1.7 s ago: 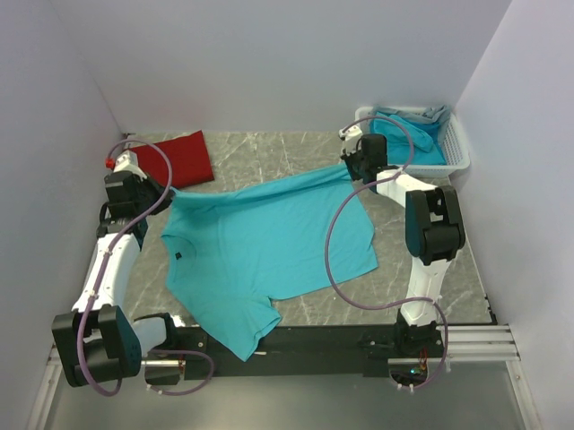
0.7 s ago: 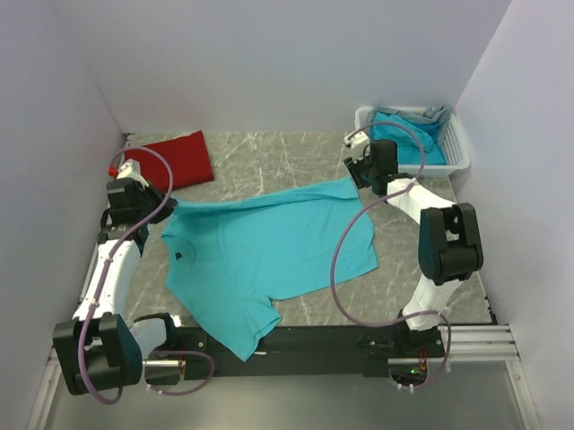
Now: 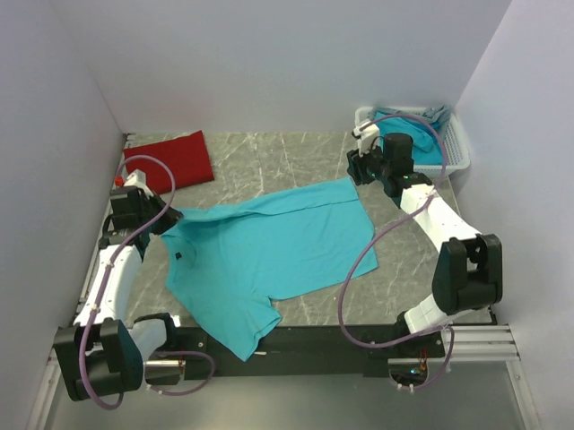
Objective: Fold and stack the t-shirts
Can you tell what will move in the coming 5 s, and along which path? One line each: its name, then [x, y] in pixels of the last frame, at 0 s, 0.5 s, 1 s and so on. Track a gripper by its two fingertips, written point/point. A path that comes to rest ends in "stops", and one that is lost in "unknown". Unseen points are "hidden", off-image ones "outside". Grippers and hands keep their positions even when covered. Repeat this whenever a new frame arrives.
robot's left gripper: [181, 214]/[181, 214] [187, 219]/[187, 219] [192, 223]/[192, 223] [194, 236]/[203, 229] [191, 220]/[206, 211] [203, 225]/[217, 220] [202, 230]/[211, 227] [209, 234]/[210, 233] [197, 226]/[206, 223] [201, 238]/[208, 237] [209, 238]/[209, 238]
robot's right gripper: [348, 170]/[358, 164] [345, 171]/[355, 165] [346, 174]/[356, 167] [349, 173]/[359, 167] [344, 179]/[354, 172] [344, 191]/[353, 182] [347, 194]/[355, 185] [349, 192]/[358, 184] [350, 192]/[358, 184] [354, 190]/[363, 182] [356, 189]/[364, 182]

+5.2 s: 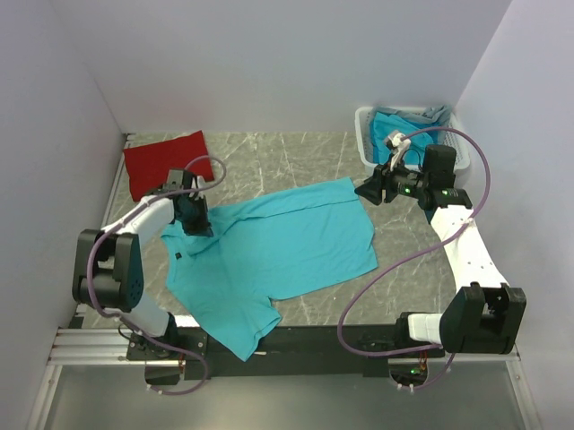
robot's left gripper: [213, 235]/[213, 235] [228, 253]/[244, 253] [200, 223]/[216, 219] [201, 240]/[212, 237] [206, 240]/[207, 239] [203, 239]/[207, 238] [203, 239]/[206, 239] [204, 244]/[205, 244] [205, 241]/[205, 241] [209, 242]/[209, 242] [231, 249]/[233, 249]

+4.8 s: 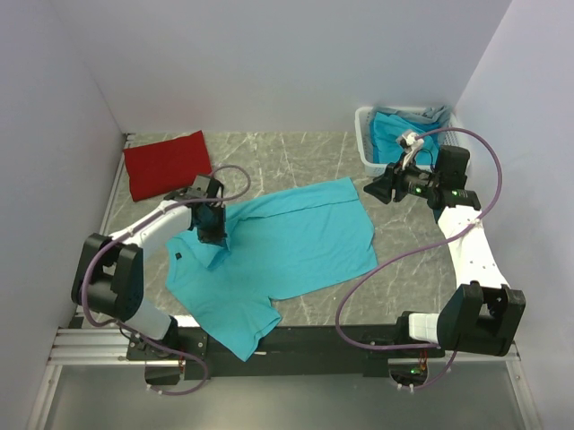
turquoise t-shirt: [260, 254] [260, 254] [260, 254] [260, 254] [260, 254] [251, 248] [243, 244] stops
robot's left gripper: [224, 244]/[224, 244] [224, 251]/[233, 251] [228, 230]/[228, 230] [232, 234]/[242, 234] [189, 212]/[192, 210] [181, 222]/[183, 221] [168, 209]/[170, 208] [168, 209]/[169, 208] [168, 208]/[169, 207] [168, 210]/[176, 204] [166, 189]/[179, 179]
robot's right gripper: [364, 187]/[373, 181] [365, 187]/[374, 180] [366, 187]/[374, 180] [366, 187]/[375, 181] [366, 190]/[374, 184] [365, 191]/[373, 184] [343, 188]/[345, 186] [336, 190]/[336, 190] [336, 181]/[336, 181] [340, 174]/[340, 174] [328, 145]/[329, 144]

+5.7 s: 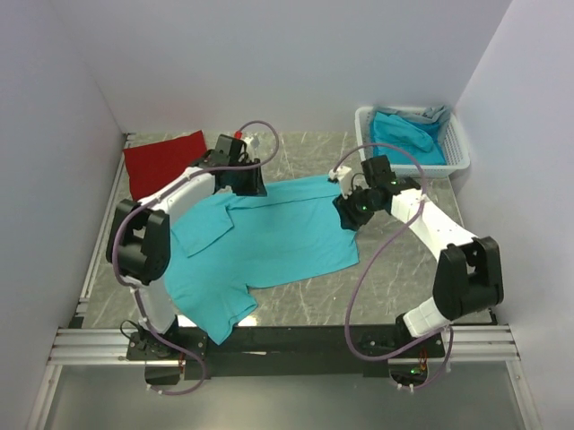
robot's left gripper: [258, 194]/[265, 194] [222, 205]/[233, 206] [200, 206]/[213, 206] stops
robot's right gripper: [342, 226]/[349, 218] [354, 237]/[364, 228] [353, 261]/[359, 255] [355, 253]/[355, 253] [321, 238]/[329, 228] [341, 262]/[348, 253] [333, 257]/[340, 249] [340, 254]/[340, 254] [366, 256]/[366, 255] [364, 262]/[370, 251] [363, 265]/[365, 261]

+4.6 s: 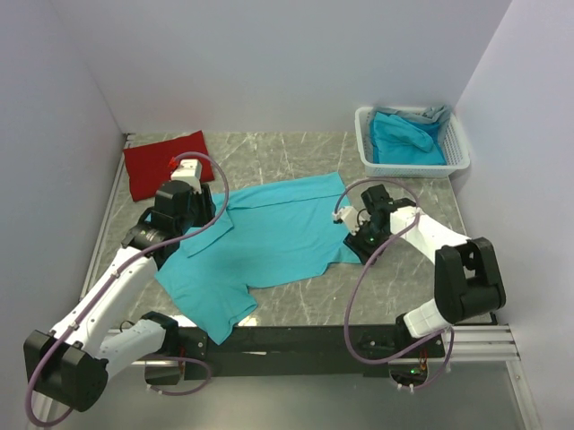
turquoise t-shirt: [244, 241] [244, 241] [245, 242] [246, 242] [247, 242] [247, 241] [252, 237] [254, 235] stops
robot's left gripper: [201, 207]/[215, 207] [205, 209]/[218, 210] [210, 212]/[223, 212] [236, 208]/[247, 208] [204, 204]/[211, 204] [209, 219]/[218, 218] [209, 220]/[220, 218] [212, 223]/[223, 220] [215, 208]/[226, 205] [202, 208]/[212, 204] [195, 208]/[205, 204]
robot's right gripper: [363, 264]/[370, 254] [364, 263]/[365, 262] [375, 261]/[375, 261] [373, 248]/[380, 239] [330, 210]/[330, 210] [325, 218]/[325, 218] [325, 205]/[325, 205] [331, 204]/[332, 203] [335, 218]/[338, 213] [328, 178]/[330, 177] [330, 184]/[330, 183]

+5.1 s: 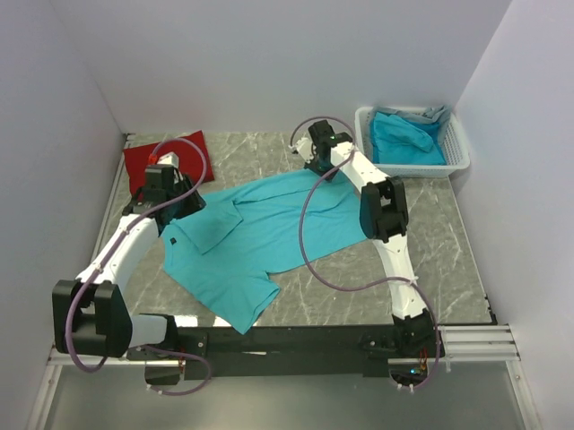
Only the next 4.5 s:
robot's left gripper: [194, 207]/[204, 203] [192, 210]/[202, 205] [190, 210]/[200, 205] [222, 232]/[237, 230] [241, 320]/[248, 323] [242, 331]/[250, 335] [241, 324]/[248, 328] [245, 327]/[247, 328] [242, 316]/[242, 316] [248, 306]/[248, 306]
robot's right gripper: [329, 181]/[330, 180] [330, 174]/[331, 172] [328, 163]/[330, 161] [314, 183]/[325, 161] [354, 210]/[366, 194] [357, 211]/[369, 196] [359, 212]/[371, 198] [360, 214]/[371, 200] [366, 220]/[377, 203] [391, 246]/[395, 221]

